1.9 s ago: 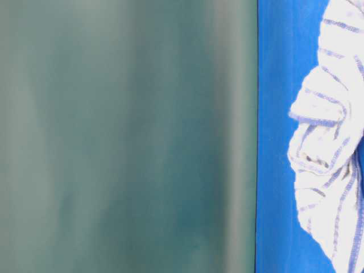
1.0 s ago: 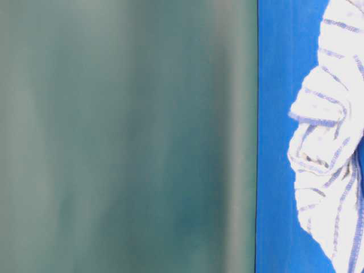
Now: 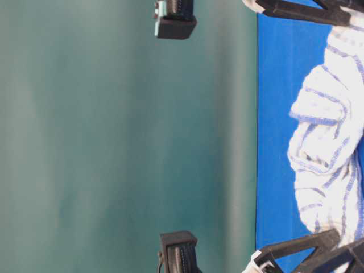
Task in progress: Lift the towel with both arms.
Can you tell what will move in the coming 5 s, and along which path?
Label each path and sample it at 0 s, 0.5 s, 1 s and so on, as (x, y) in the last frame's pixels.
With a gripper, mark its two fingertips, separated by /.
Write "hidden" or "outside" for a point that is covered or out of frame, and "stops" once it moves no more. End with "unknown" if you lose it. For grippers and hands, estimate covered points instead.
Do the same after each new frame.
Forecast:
white towel with blue stripes: (333, 142) (330, 139) (316, 139) (218, 161) (122, 175) (84, 176) (255, 154) (329, 148) (331, 151) stops
right gripper: (349, 20)/(363, 7) (354, 26)/(362, 22) (324, 30)/(329, 27) (184, 64)/(188, 61) outside outside outside (96, 50)/(98, 46) (163, 47)/(172, 39) (267, 50)/(282, 40) (347, 59)/(363, 52)
left gripper: (337, 234)/(363, 242) (338, 226)/(354, 230) (313, 243)/(319, 246) (170, 261)/(176, 263) outside outside outside (94, 248)/(100, 253) (165, 249)/(177, 259) (261, 253)/(285, 266) (328, 260)/(358, 270)

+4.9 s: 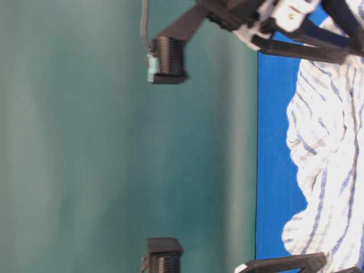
white towel with blue stripes: (331, 151) (331, 151) (313, 148) (219, 148) (138, 146) (102, 139) (177, 132) (253, 125) (313, 119) stops
right gripper: (345, 58)/(363, 50) (357, 64)/(363, 61) (285, 69)/(290, 66) (142, 66)/(147, 63) (29, 64)/(33, 61) outside outside outside (173, 40)/(181, 35) (244, 34)/(251, 29) (314, 27)/(321, 23)
left gripper: (325, 258)/(359, 270) (340, 268)/(354, 270) (273, 262)/(278, 265) (141, 263)/(147, 266) (36, 264)/(42, 267) outside outside outside (164, 222)/(173, 233) (242, 198)/(250, 208) (321, 173)/(328, 182)

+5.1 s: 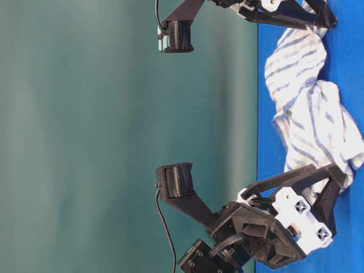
white towel with blue stripes: (314, 118) (261, 135) (207, 151) (154, 168) (75, 173) (69, 173) (238, 144) (277, 142) (315, 139) stops
right gripper: (330, 26)/(336, 22) (252, 34)/(257, 30) (174, 42)/(179, 38) (96, 49)/(100, 46) (26, 55)/(30, 51) (17, 55)/(22, 51) (46, 47)/(39, 55) (136, 45)/(142, 46) (226, 43)/(244, 36) (323, 43)/(349, 35) (339, 50)/(352, 46)
left gripper: (338, 167)/(345, 177) (258, 193)/(265, 200) (179, 218)/(185, 224) (100, 243)/(105, 247) outside outside outside outside (237, 233)/(257, 248) (335, 228)/(355, 246) (349, 231)/(362, 239)

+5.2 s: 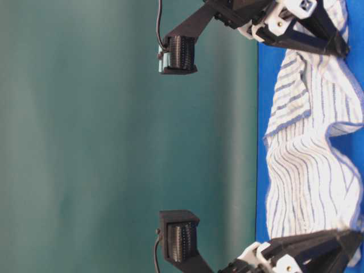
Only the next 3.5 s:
white towel with blue stripes: (314, 139) (270, 151) (185, 165) (117, 162) (102, 161) (186, 151) (314, 136) (314, 136)
right gripper: (342, 53)/(349, 51) (235, 55)/(240, 51) (99, 60)/(103, 56) (28, 59)/(31, 56) (1, 54)/(1, 56) (5, 48)/(2, 57) (44, 52)/(42, 56) (137, 59)/(142, 55)
left gripper: (352, 232)/(362, 236) (219, 240)/(223, 243) (69, 263)/(75, 265) outside outside outside outside (121, 251)/(127, 258)

